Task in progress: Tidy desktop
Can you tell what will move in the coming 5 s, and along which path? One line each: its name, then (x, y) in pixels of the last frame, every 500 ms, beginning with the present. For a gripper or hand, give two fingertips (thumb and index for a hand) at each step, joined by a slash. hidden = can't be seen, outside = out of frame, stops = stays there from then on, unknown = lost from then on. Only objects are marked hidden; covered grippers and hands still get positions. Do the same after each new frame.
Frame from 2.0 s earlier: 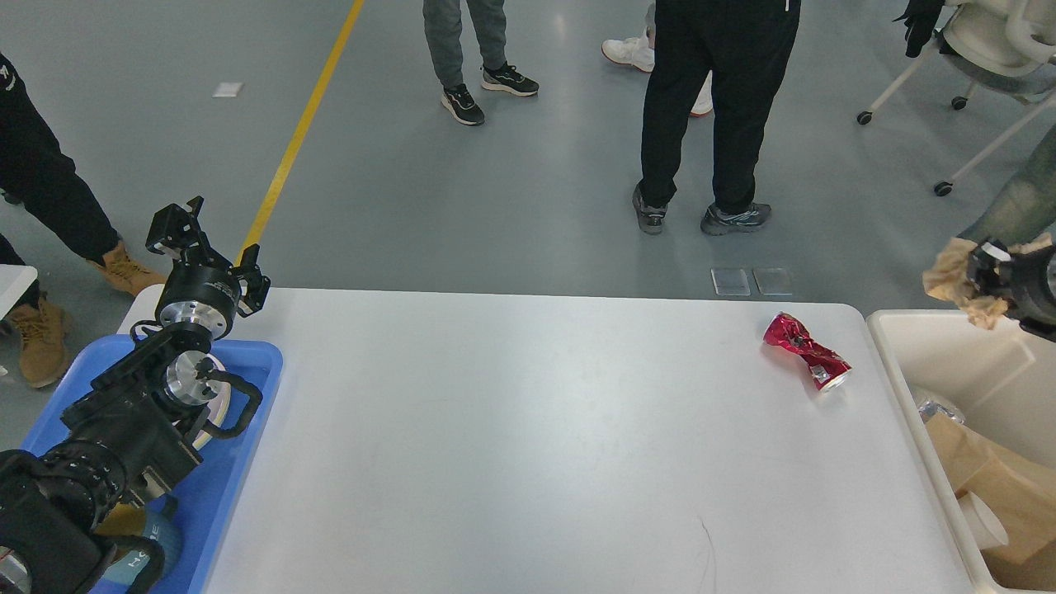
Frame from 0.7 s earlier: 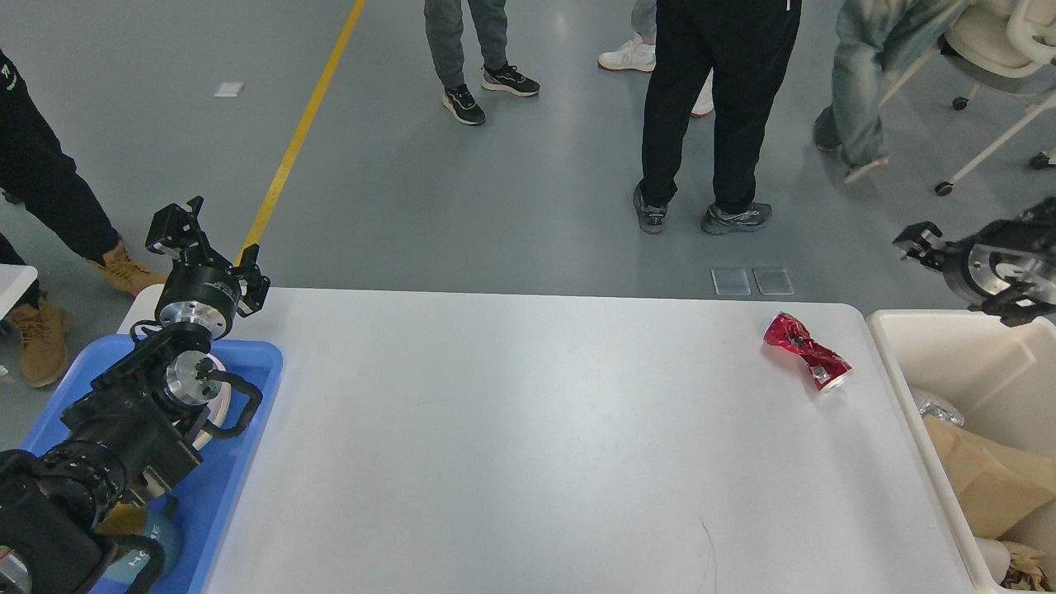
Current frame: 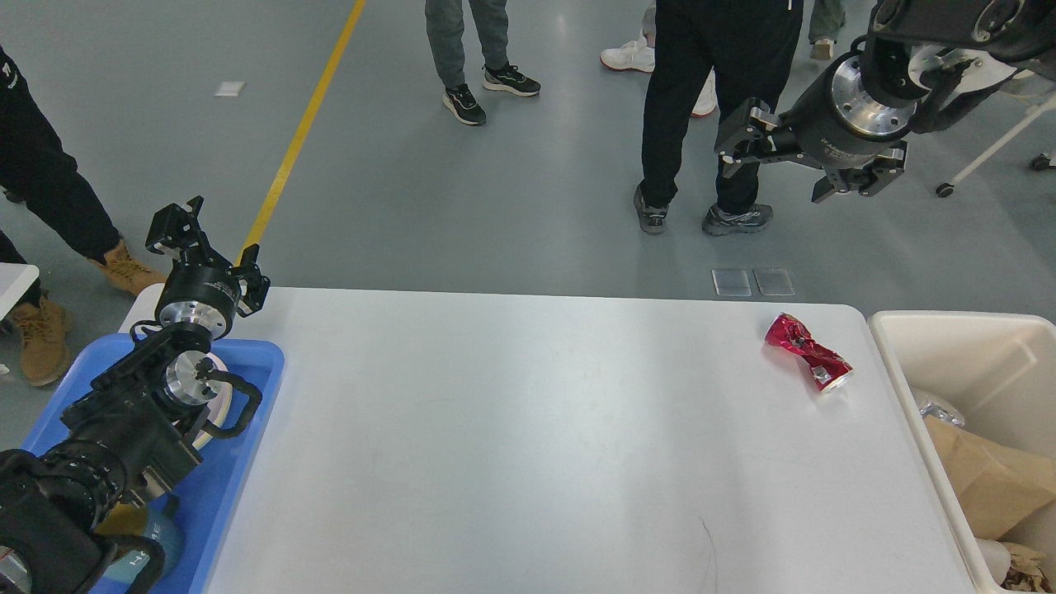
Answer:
robot's right gripper: (723, 159)/(803, 184) (787, 208)/(857, 233) (804, 328)/(871, 310) (784, 365)/(841, 337) (794, 372)/(848, 343) (801, 372)/(850, 346) (808, 378)/(854, 354) (812, 382)/(855, 360) (815, 378)/(856, 358) (818, 380)/(852, 363) (822, 379)/(848, 366)

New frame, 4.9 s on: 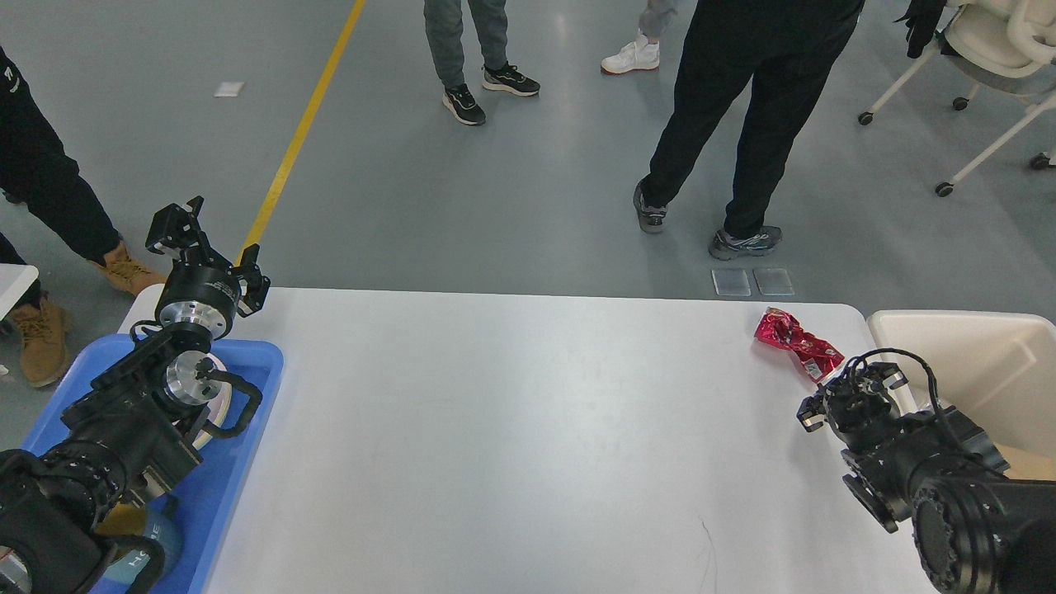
crushed red can: (800, 346) (795, 346) (795, 346) (796, 347) (810, 374) (860, 517) (855, 518) (817, 439) (822, 435) (815, 433) (806, 429)
hand on the left: outside outside outside outside (173, 152)/(167, 163) (222, 122)/(215, 131) (238, 114)/(232, 123) (223, 82)/(219, 94) outside outside outside
hand on the right: outside outside outside (402, 139)/(417, 148) (723, 334)/(760, 332) (735, 373)/(769, 386) (797, 457)/(846, 481) (601, 254)/(625, 258) (275, 206)/(295, 214) (68, 190)/(59, 200) (138, 181)/(152, 191)
robot's right gripper: (822, 379)/(848, 365) (808, 389)/(864, 364) (836, 420)/(909, 421) (748, 360)/(825, 389) (740, 236)/(825, 261) (752, 258)/(837, 282) (783, 311)/(865, 339) (783, 314)/(864, 344) (828, 380)/(901, 411) (823, 395)/(892, 421) (802, 391)/(868, 413)

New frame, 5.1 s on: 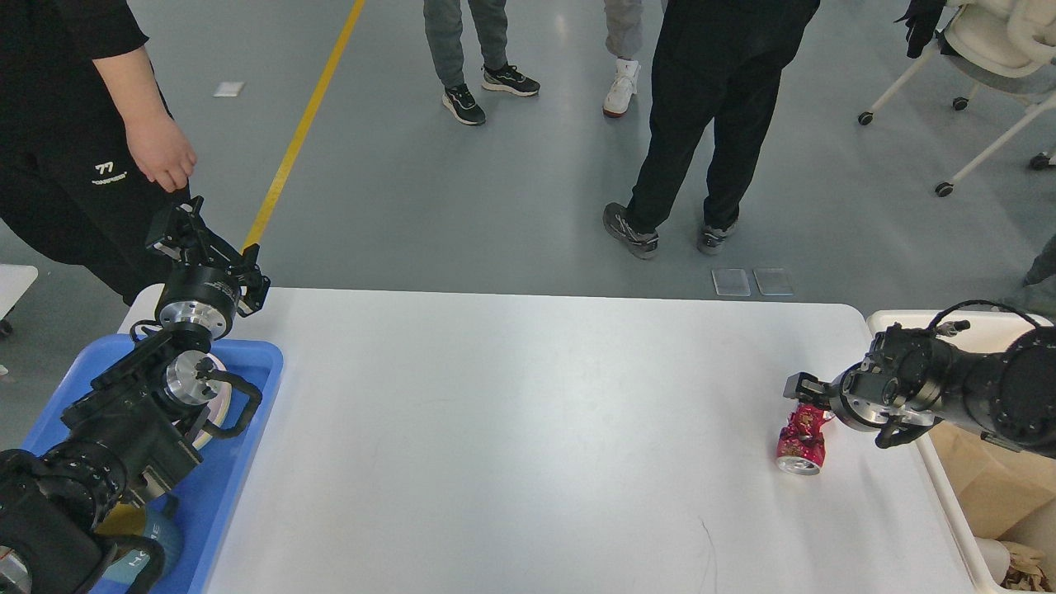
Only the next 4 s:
crushed red can: (805, 429) (804, 429) (815, 432) (825, 332) (892, 250) (1033, 310) (1035, 402) (993, 426) hidden
hand on the right: (152, 180)/(170, 190) (147, 100)/(163, 111) (168, 103)/(184, 119) (196, 101)/(213, 113) (201, 101)/(216, 114) (200, 106)/(216, 119) (187, 102)/(205, 115) (194, 94)/(211, 107) (186, 99)/(203, 111)
robot's right gripper: (802, 392)/(868, 415) (789, 405)/(841, 424) (811, 424)/(811, 424) (824, 324)/(824, 324) (822, 162)/(822, 162) (1042, 280)/(1042, 280) (1052, 346)/outside (1038, 317)/(1054, 383) unknown

